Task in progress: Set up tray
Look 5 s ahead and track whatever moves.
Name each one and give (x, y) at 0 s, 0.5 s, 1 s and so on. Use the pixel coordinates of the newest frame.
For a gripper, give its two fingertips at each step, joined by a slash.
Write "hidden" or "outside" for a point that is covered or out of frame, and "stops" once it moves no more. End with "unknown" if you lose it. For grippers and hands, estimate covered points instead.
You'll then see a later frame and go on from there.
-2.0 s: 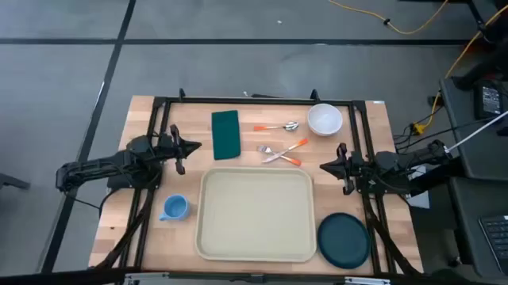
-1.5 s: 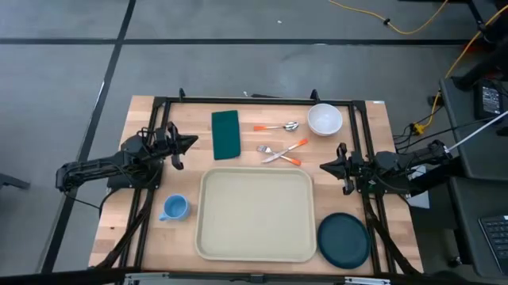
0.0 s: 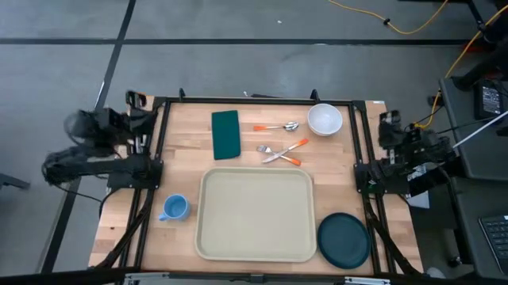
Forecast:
robot's left gripper: (160, 112)/(160, 112) (166, 81)/(166, 81) (188, 91)/(188, 91) (189, 98)/(189, 99) (192, 104)/(192, 104) (202, 103)/(202, 103) (207, 105)/(208, 109) (208, 113)/(210, 122) (210, 115)/(213, 123) stops
robot's right gripper: (382, 122)/(382, 122) (385, 84)/(385, 83) (350, 98)/(350, 98) (326, 114)/(326, 113) (307, 112)/(307, 112) (299, 110)/(299, 109) (292, 116)/(295, 110) (290, 118)/(294, 110) (303, 125)/(308, 117) (302, 130)/(307, 123) (301, 139)/(305, 131)

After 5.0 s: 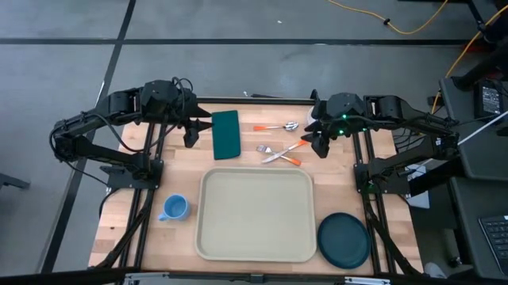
robot's left gripper: (211, 117)/(213, 125) (202, 135)/(204, 143) (185, 174)/(185, 180) (171, 199)/(173, 206) (164, 202)/(168, 209) (163, 206)/(168, 212) (153, 216)/(158, 222) (153, 220)/(158, 226) (158, 215)/(162, 221) (161, 216)/(166, 221) (164, 220)/(165, 221)

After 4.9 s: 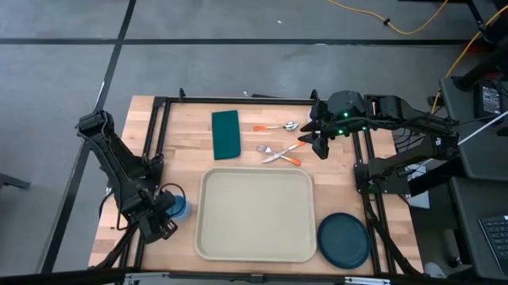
blue mug: (175, 207) (176, 207) (181, 196) (191, 180) (202, 171) (208, 174) (213, 177) stops
robot's left gripper: (164, 219)/(165, 220) (164, 221)/(165, 222) (167, 206)/(169, 207) (178, 188)/(179, 190) (188, 175)/(189, 176) (197, 175)/(197, 177) (199, 177)/(198, 178) (199, 175)/(198, 179) (197, 174)/(197, 178) (203, 168)/(202, 174) (209, 165)/(208, 172)

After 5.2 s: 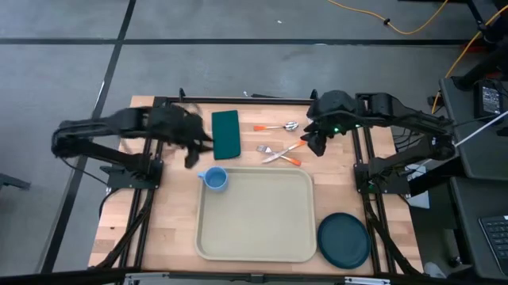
dark teal plate: (344, 241) (344, 241) (344, 241) (344, 241) (344, 241) (344, 241) (344, 241) (344, 241) (341, 242) (337, 244) (332, 239)
robot's left gripper: (215, 141)/(216, 148) (199, 116)/(201, 124) (202, 121)/(203, 128) stops
robot's right gripper: (301, 139)/(304, 132) (308, 132)/(314, 125) (318, 149)/(322, 143) (339, 192)/(338, 183) (342, 216)/(340, 207) (346, 220)/(345, 211) (340, 220)/(339, 211) (341, 220)/(341, 212) (339, 220)/(340, 216) (340, 218)/(340, 218) (345, 217)/(345, 216)

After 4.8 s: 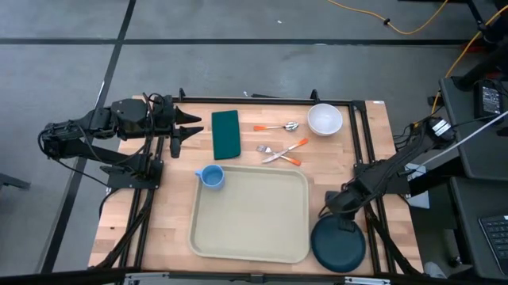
dark teal plate: (338, 243) (323, 233) (307, 218) (291, 203) (276, 202) (262, 201) (251, 202) (247, 204) (240, 211) (232, 221) (228, 225)
robot's left gripper: (201, 120)/(203, 128) (206, 127)/(207, 135) (221, 142)/(220, 151) (233, 169)/(228, 176) (236, 177)/(231, 184) (223, 192)/(217, 198) (222, 194)/(216, 199) (222, 189)/(217, 196) (223, 187)/(218, 193) (215, 169)/(212, 179) (200, 148)/(199, 158)
robot's right gripper: (342, 219)/(342, 218) (337, 212)/(337, 211) (319, 199)/(320, 199) (312, 196)/(312, 196) (292, 193)/(293, 193) (280, 191)/(280, 190) (272, 191)/(273, 191) (266, 188)/(266, 188) (263, 202)/(263, 202) (253, 208)/(253, 208) (245, 213)/(245, 213)

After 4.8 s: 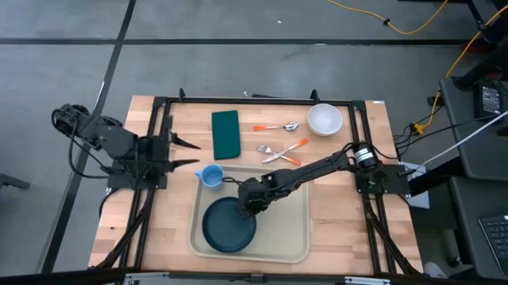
dark teal plate: (229, 225) (228, 225) (227, 226) (219, 226) (202, 224) (184, 222) (192, 227) (211, 229) (218, 230) (221, 229) (222, 228)
robot's left gripper: (201, 149)/(200, 160) (200, 147)/(199, 157) (199, 144)/(199, 155) (199, 143)/(199, 154) (199, 142)/(199, 153) (199, 141)/(199, 151) stops
robot's right gripper: (250, 211)/(250, 211) (247, 213)/(248, 213) (248, 214)/(248, 214) (236, 214)/(237, 214) (238, 216)/(239, 215) (208, 211)/(209, 210) (203, 209)/(203, 209) (233, 212)/(233, 211) (237, 214)/(237, 213) (239, 211)/(240, 211) (240, 209)/(241, 208)

